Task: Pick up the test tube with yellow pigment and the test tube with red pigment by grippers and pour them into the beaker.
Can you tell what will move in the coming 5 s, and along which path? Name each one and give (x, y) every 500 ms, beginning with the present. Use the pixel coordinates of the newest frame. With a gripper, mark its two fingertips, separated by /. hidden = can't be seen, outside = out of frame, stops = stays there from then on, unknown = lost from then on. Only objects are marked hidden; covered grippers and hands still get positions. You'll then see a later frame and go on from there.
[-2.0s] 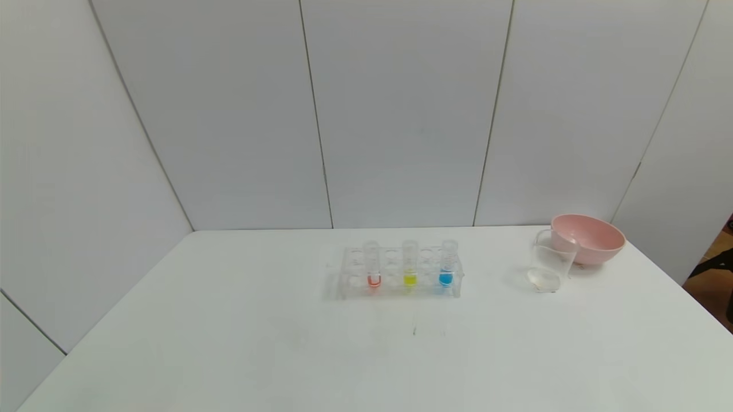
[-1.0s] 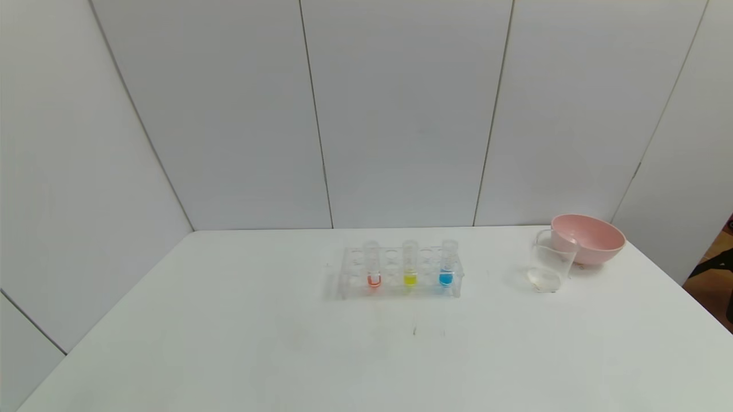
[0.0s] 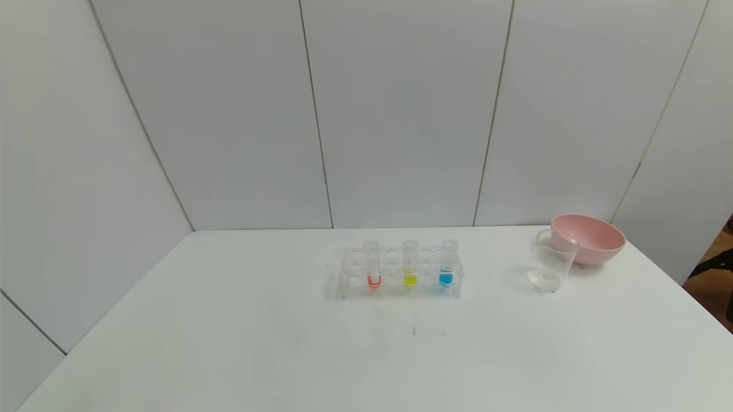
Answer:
robot's right gripper: outside outside (636, 240)/(705, 233) (540, 260)/(611, 249) (448, 280)/(520, 268) (382, 289)/(450, 279) (344, 286)/(406, 277) (336, 269)/(391, 262) (341, 262)/(390, 256) (351, 253)/(398, 248) (353, 252)/(399, 248)

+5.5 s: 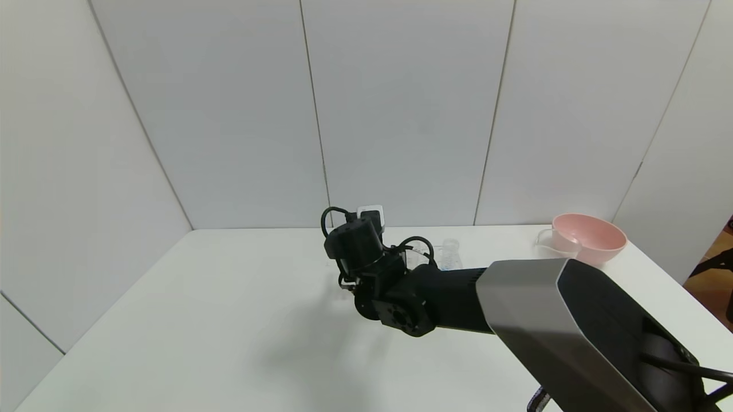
test tube with red pigment: hidden hidden hidden hidden hidden (392, 221) (449, 245) (540, 251) (600, 245) (605, 243) (610, 241)
robot's right gripper: (358, 250)/(394, 247) (370, 251)/(382, 250) (369, 251)/(382, 250) (370, 244)/(382, 243) (370, 202)/(384, 201) (383, 208)/(399, 205) (448, 233)/(462, 226) (541, 239)/(552, 233) (600, 232)/(609, 225) (608, 222)/(616, 215) (605, 223)/(612, 215)

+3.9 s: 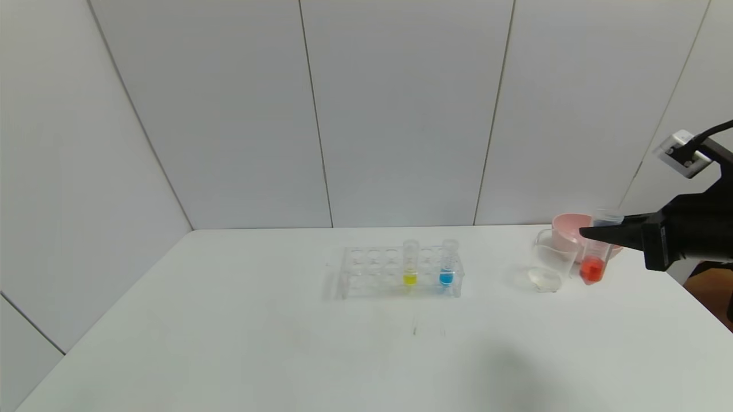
test tube with red pigment: (599, 246) (604, 244) (608, 241) (612, 238) (602, 221) (604, 223) (606, 223) (607, 218) stops
robot's right gripper: (592, 231)/(601, 225) (606, 223)/(614, 217) (607, 223)/(614, 216) (597, 233)/(603, 225) (586, 224)/(589, 213) (591, 226)/(594, 215) (590, 225)/(592, 214) (591, 221)/(593, 210) (593, 218)/(594, 206) (599, 225)/(598, 213) (596, 230)/(593, 218)

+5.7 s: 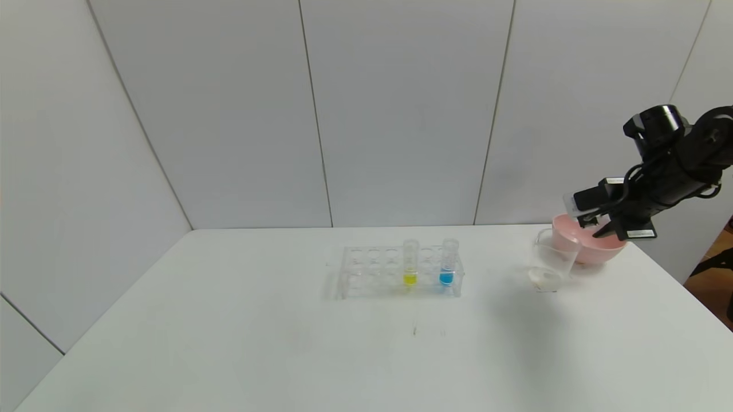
test tube with red pigment: (604, 222) (603, 224) (601, 225) (600, 226) (599, 226) (599, 226) (599, 225) (599, 224) (597, 224) (586, 219) (586, 182)
robot's right gripper: (597, 235)/(593, 222) (598, 239)/(593, 226) (599, 238)/(593, 226) (591, 240)/(586, 228) (592, 239)/(587, 227) (595, 237)/(589, 225) (593, 234)/(587, 222) (592, 233)/(585, 221) (590, 233)/(584, 221) (572, 227)/(570, 214) (569, 188)/(575, 178)

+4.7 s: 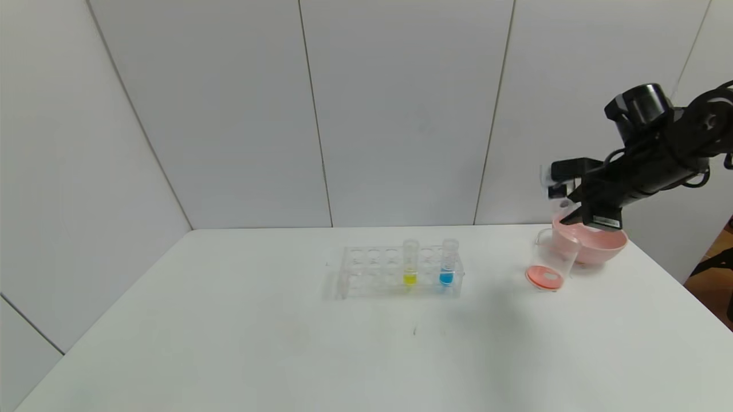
test tube with red pigment: (582, 217) (589, 164) (593, 120) (580, 138) (573, 156) (583, 177) (590, 194) (591, 201) (592, 209) (598, 231) (593, 238)
robot's right gripper: (560, 218)/(561, 206) (575, 157)/(583, 149) (582, 106)/(594, 102) (575, 114)/(587, 113) (565, 147)/(576, 147) (581, 165)/(593, 165) (589, 184)/(601, 184) (588, 190)/(600, 190) (587, 190)/(599, 190) (580, 191)/(609, 191) (577, 189)/(614, 190)

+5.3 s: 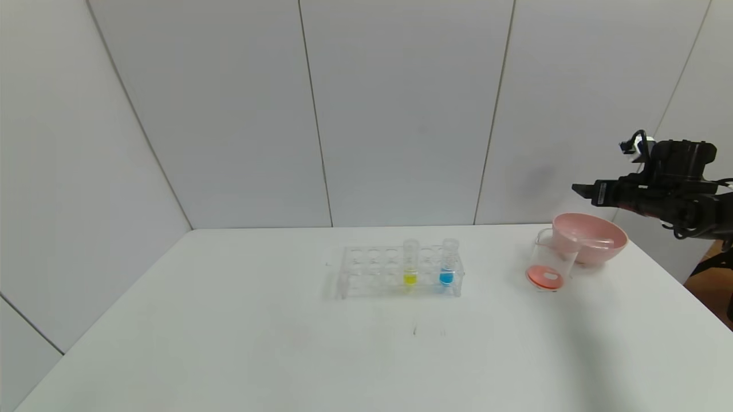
robot's right gripper: (573, 186)/(613, 187) (559, 182)/(603, 180) (545, 212)/(597, 209) (519, 260)/(579, 256) (474, 288)/(537, 282) (427, 287)/(487, 279) (397, 282)/(451, 276) (384, 270)/(435, 264) (388, 254)/(437, 251) (385, 255)/(433, 250) (382, 251)/(429, 247)

